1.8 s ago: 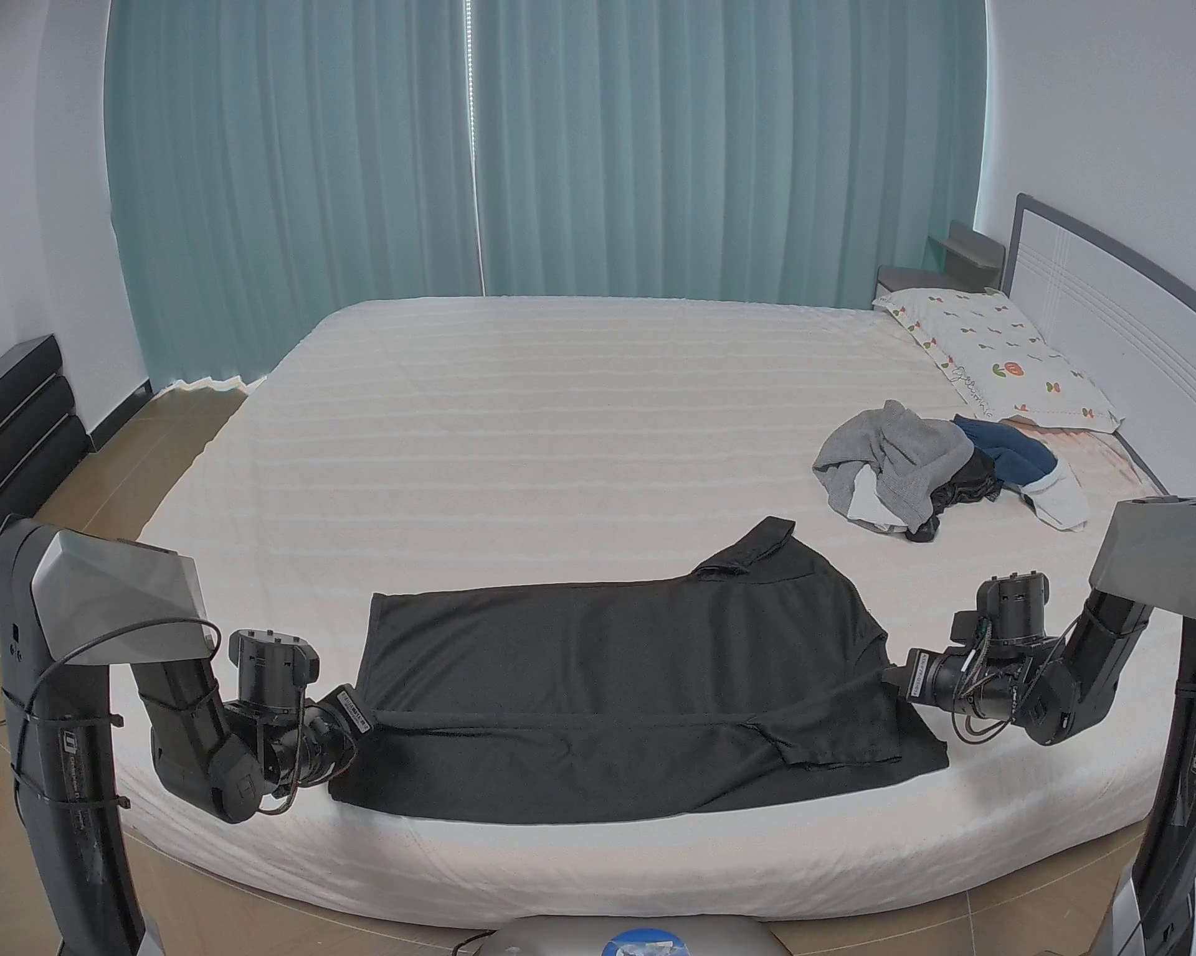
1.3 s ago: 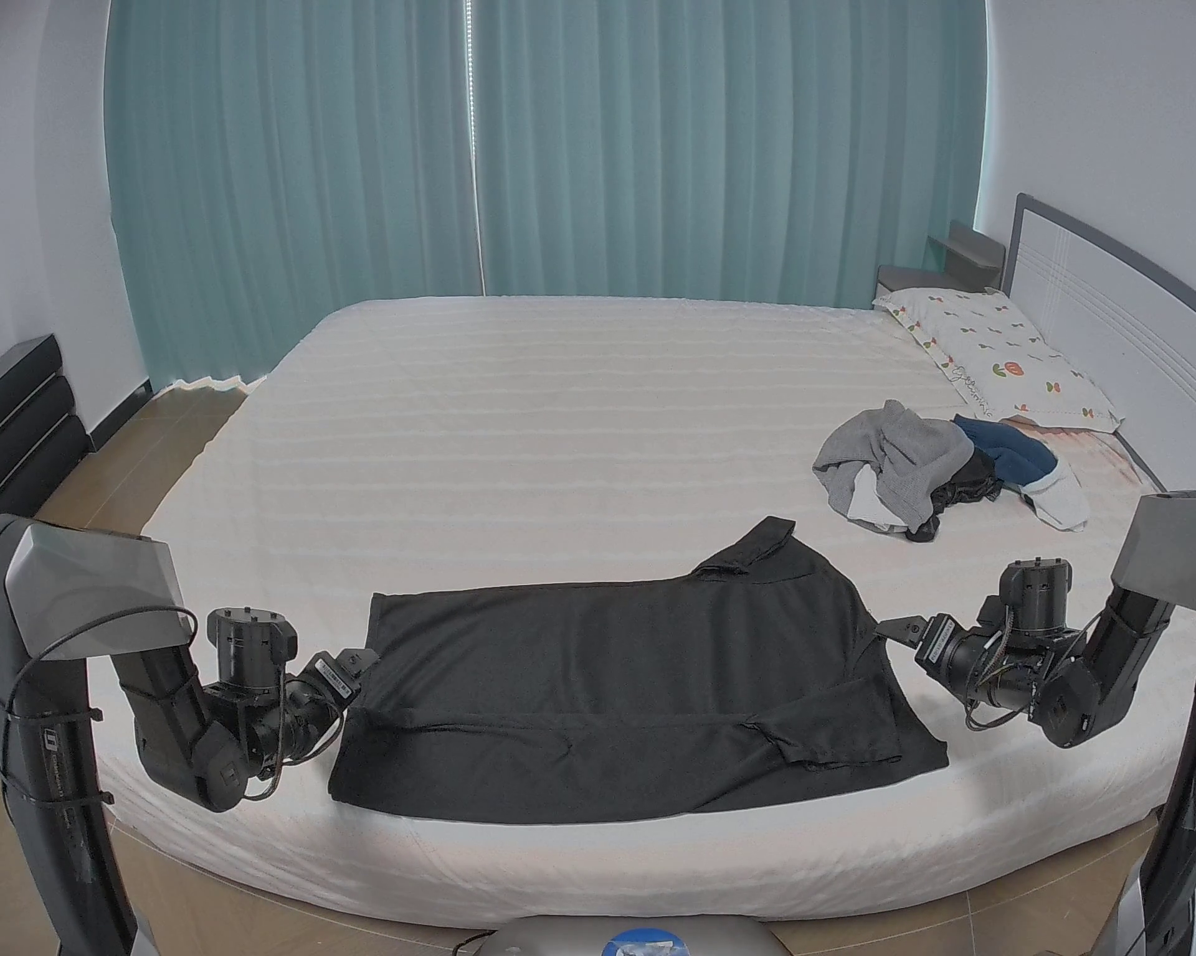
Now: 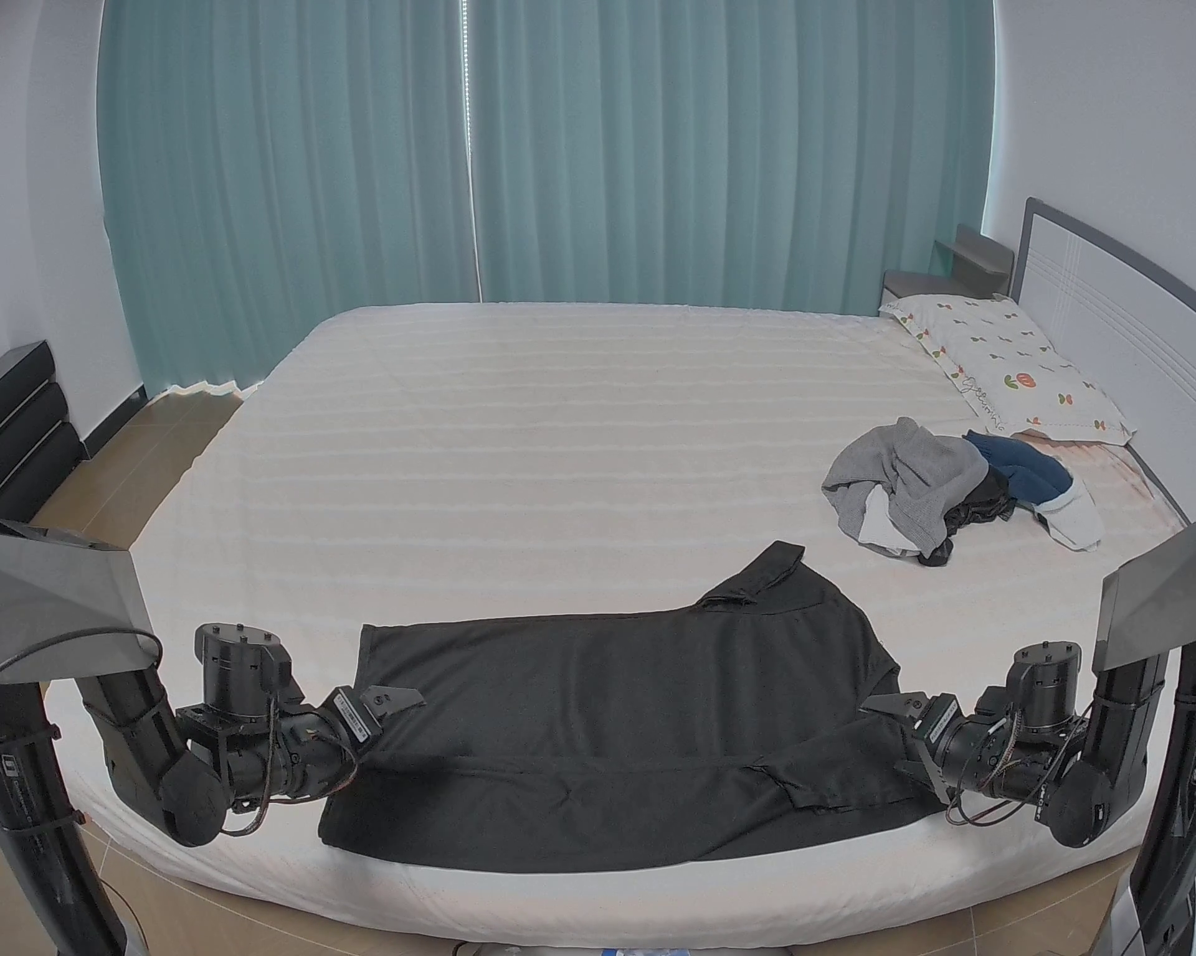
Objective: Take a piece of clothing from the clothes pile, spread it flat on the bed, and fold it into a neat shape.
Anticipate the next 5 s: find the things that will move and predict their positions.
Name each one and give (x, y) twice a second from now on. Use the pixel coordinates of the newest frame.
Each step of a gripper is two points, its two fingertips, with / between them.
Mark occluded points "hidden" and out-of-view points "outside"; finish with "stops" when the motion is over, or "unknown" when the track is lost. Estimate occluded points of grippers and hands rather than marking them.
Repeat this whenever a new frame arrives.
black T-shirt: (643, 728) (643, 728) (643, 728) (643, 727) (643, 727) (642, 704) (641, 687) stops
robot's left gripper: (362, 752)/(415, 700) (379, 785)/(448, 750) (349, 731)/(397, 674) (321, 744)/(374, 696) (322, 775)/(378, 740) (323, 772)/(378, 738) (331, 738)/(389, 710) (339, 759)/(398, 738) (338, 775)/(342, 774) (327, 798)/(331, 797) (301, 762)/(358, 736)

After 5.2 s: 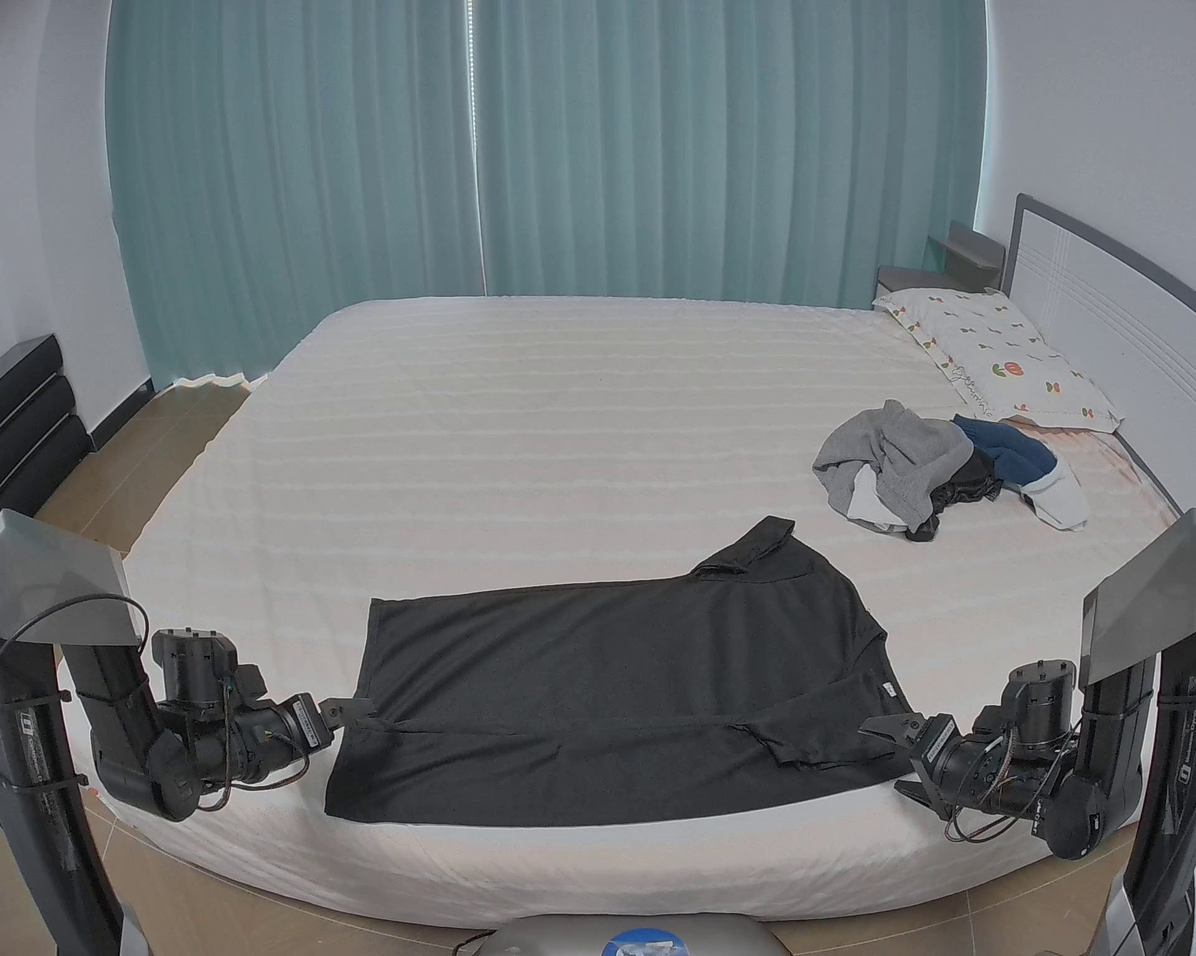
robot's left gripper: (312, 736)/(369, 708) (338, 724)/(396, 690) (340, 733)/(401, 701) (353, 723)/(362, 719) (349, 714)/(353, 713) (340, 699)/(344, 697) (338, 695)/(342, 694) (339, 697)/(343, 695) (339, 697)/(343, 695) (337, 697)/(341, 695) (322, 696)/(326, 694)
robot's right gripper: (867, 719)/(899, 776) (868, 719)/(899, 776) (868, 719)/(899, 776) (867, 718)/(899, 774) (881, 689)/(916, 741) (876, 668)/(925, 699) (844, 656)/(896, 675) (832, 650)/(884, 663) (849, 665)/(864, 668) (881, 660)/(883, 661) (930, 652)/(932, 653)

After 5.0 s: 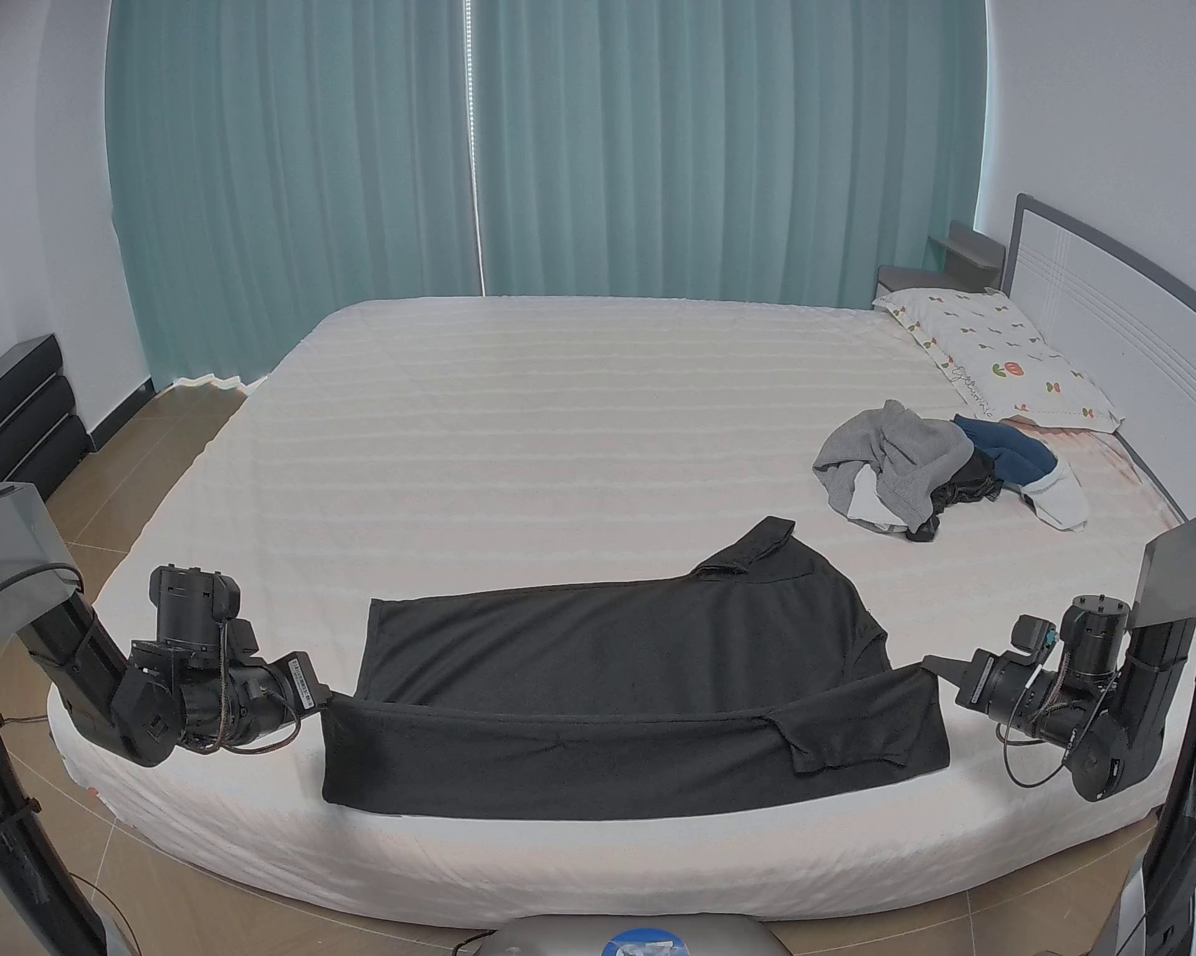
black T-shirt: (639, 689) (641, 687) (640, 687) (639, 687) (639, 687) (639, 687) (639, 687) (639, 687) (639, 687) (639, 707) (636, 727)
robot's left gripper: (322, 696)/(326, 694) (337, 704)/(340, 702) (349, 706)/(355, 703) (328, 729)/(387, 689) (335, 738)/(389, 692) (333, 740)/(387, 694) (334, 740)/(388, 694) (332, 728)/(384, 681) (329, 707)/(377, 654) stops
robot's right gripper: (930, 652)/(932, 653) (916, 646)/(918, 647) (886, 653)/(889, 654) (869, 632)/(911, 656) (866, 699)/(909, 727) (864, 725)/(897, 745) (890, 753)/(893, 754) (892, 705)/(935, 736) (924, 652)/(951, 705) (917, 653)/(941, 709) (911, 659)/(936, 714)

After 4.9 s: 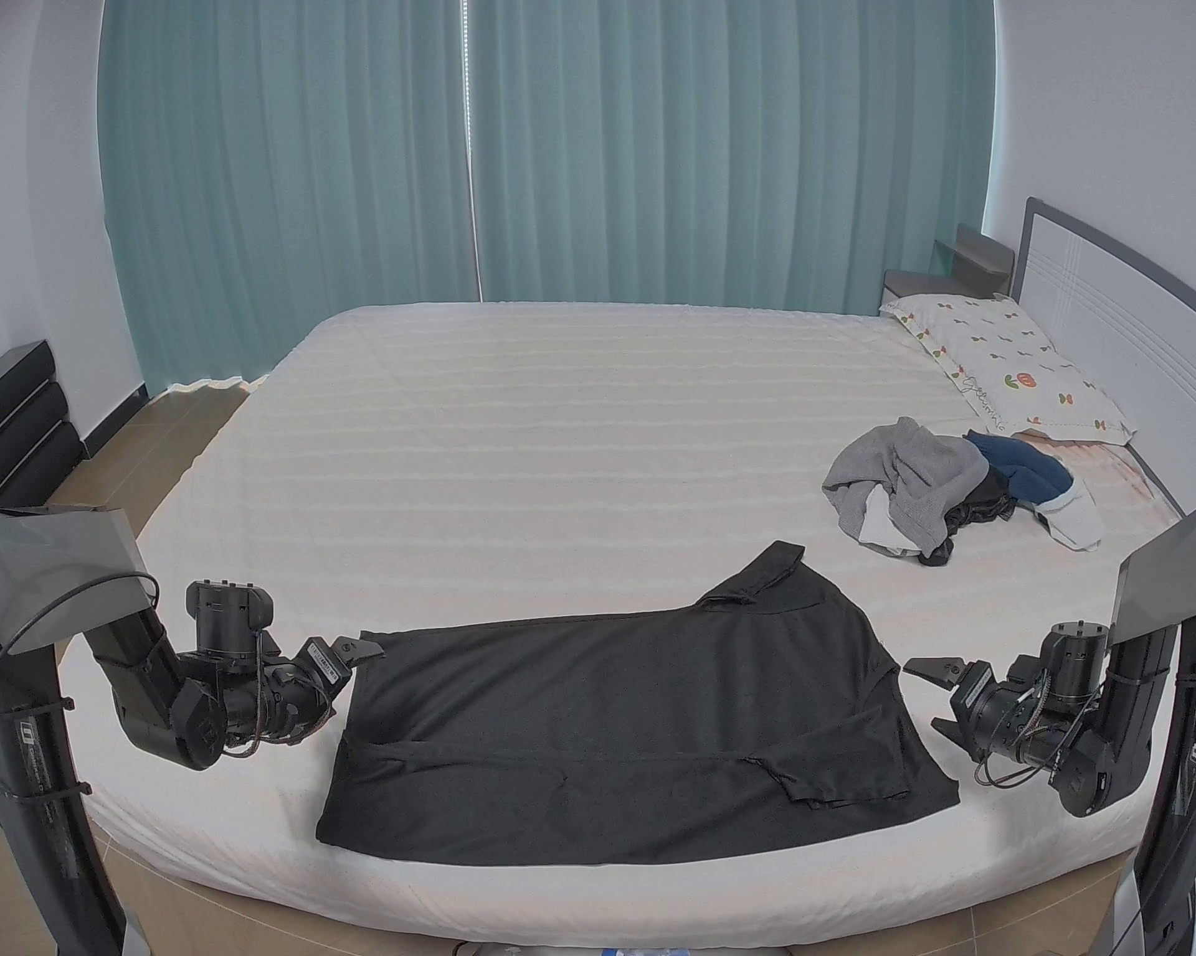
black T-shirt: (639, 726) (624, 728) (623, 728) stops
robot's left gripper: (333, 710)/(380, 654) (336, 703)/(382, 646) (320, 644)/(365, 587) (335, 613)/(387, 568) (337, 644)/(391, 604) (356, 636)/(375, 621) (347, 615)/(350, 612) stops
robot's right gripper: (911, 658)/(936, 714) (911, 659)/(936, 715) (907, 664)/(933, 719) (898, 674)/(926, 728) (894, 682)/(922, 734) (894, 682)/(922, 735) (891, 640)/(926, 684) (836, 572)/(882, 610) (798, 561)/(851, 588) (785, 559)/(836, 589) (817, 580)/(820, 581)

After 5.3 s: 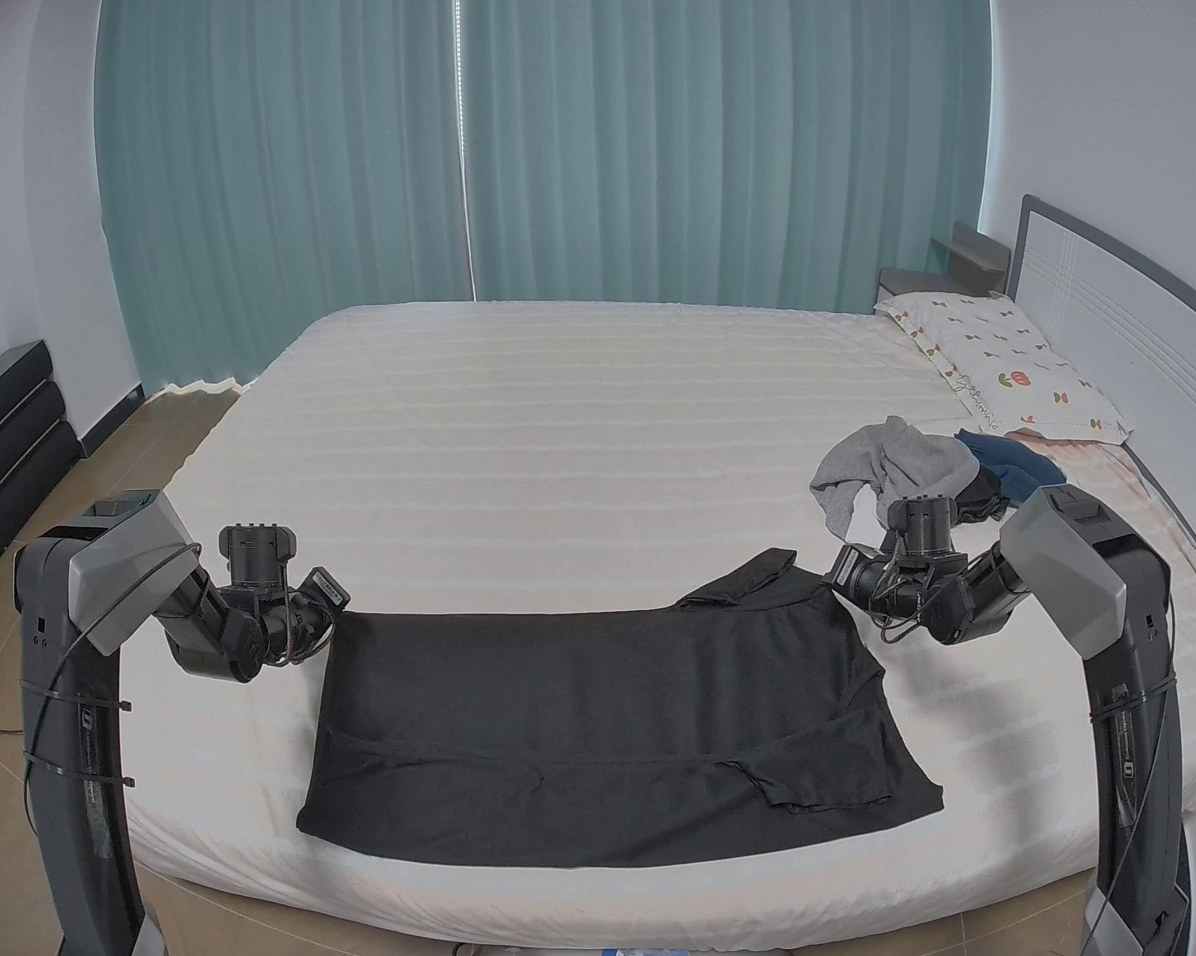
black T-shirt: (617, 723) (615, 713) (613, 710) (614, 716) (616, 729) (619, 743) (619, 755) stops
robot's left gripper: (337, 610)/(340, 606) (326, 594)/(329, 591) (321, 586)/(324, 583) (321, 600)/(324, 597) (321, 615)/(325, 612) (321, 635)/(325, 633) (311, 686)/(314, 685) (310, 722)/(314, 721) (279, 741)/(346, 729) (286, 705)/(342, 667) (319, 698)/(374, 656)
robot's right gripper: (830, 571)/(833, 573) (855, 538)/(858, 541) (858, 531)/(860, 533) (859, 547)/(861, 549) (864, 581)/(867, 583) (874, 616)/(877, 618) (889, 664)/(891, 665) (890, 708)/(893, 709) (872, 674)/(916, 693) (875, 623)/(912, 663) (867, 625)/(900, 670)

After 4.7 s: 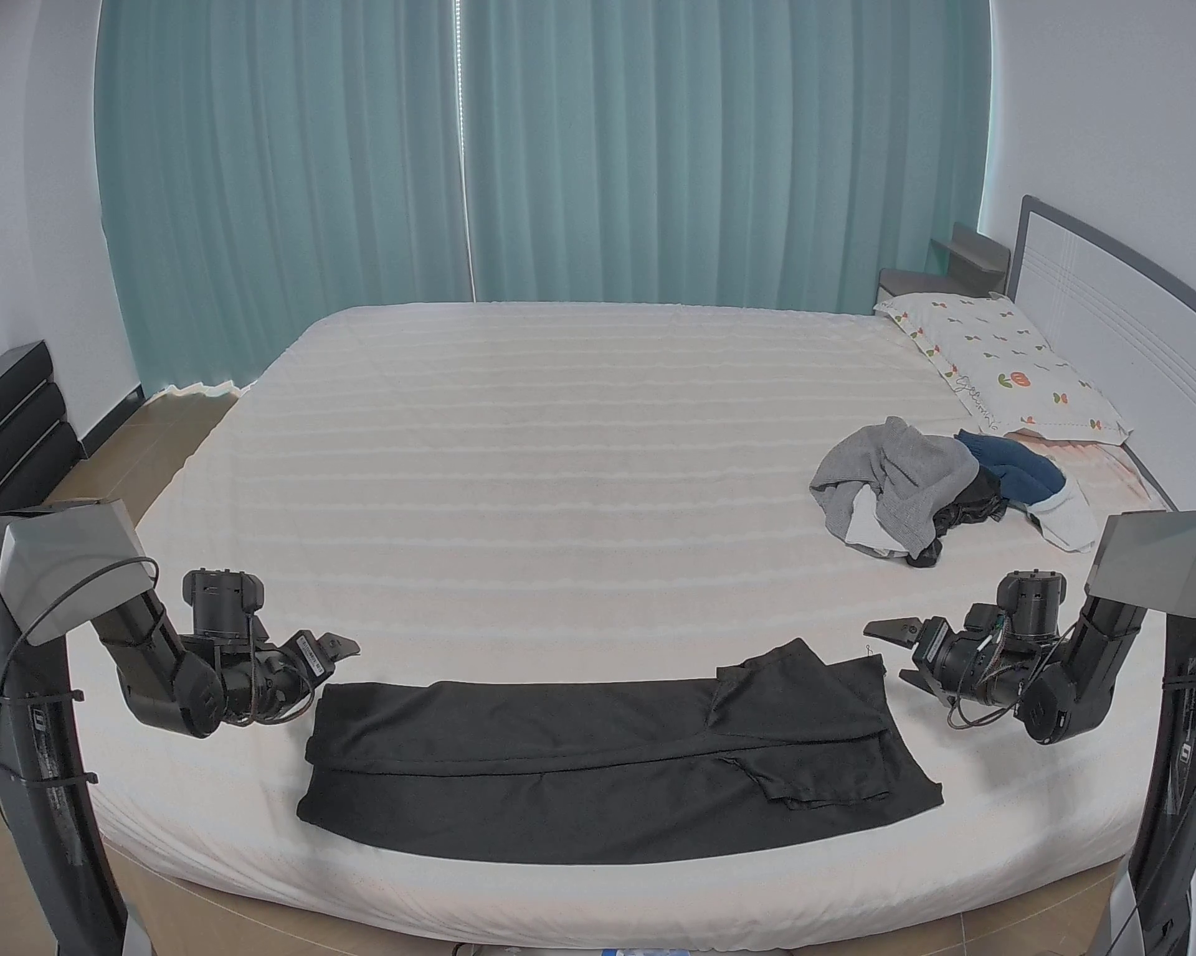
robot's left gripper: (302, 694)/(356, 651) (326, 694)/(366, 665) (322, 675)/(325, 672) (321, 678)/(324, 676) (321, 680)/(324, 678) (322, 683)/(324, 680) (301, 705)/(348, 662) stops
robot's right gripper: (871, 621)/(905, 665) (867, 627)/(901, 671) (865, 631)/(899, 675) (864, 630)/(899, 674) (853, 641)/(882, 672) (875, 660)/(877, 662) (858, 618)/(898, 660) (837, 635)/(884, 670) (799, 653)/(852, 681) (831, 682)/(834, 683) (859, 704)/(862, 705)

